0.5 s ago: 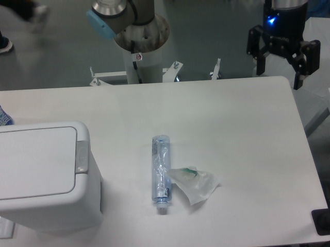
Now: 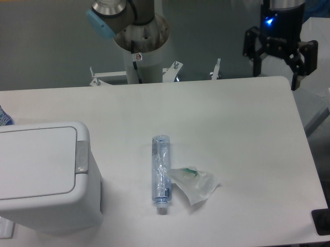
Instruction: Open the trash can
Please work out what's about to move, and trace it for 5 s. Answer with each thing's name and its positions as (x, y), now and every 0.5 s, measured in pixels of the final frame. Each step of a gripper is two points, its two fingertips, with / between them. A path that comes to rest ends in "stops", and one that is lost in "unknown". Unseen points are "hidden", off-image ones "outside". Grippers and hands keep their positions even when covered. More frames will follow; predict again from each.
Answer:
gripper: (298, 87)/(261, 75) (253, 104)/(213, 95) (189, 136)/(145, 136) (155, 143)/(113, 148) (140, 151)/(99, 156) (129, 156)/(88, 160) (129, 157)/(89, 162) (129, 160)/(89, 164) (129, 161)/(89, 165) (141, 164)/(99, 169) (193, 160)/(152, 164)

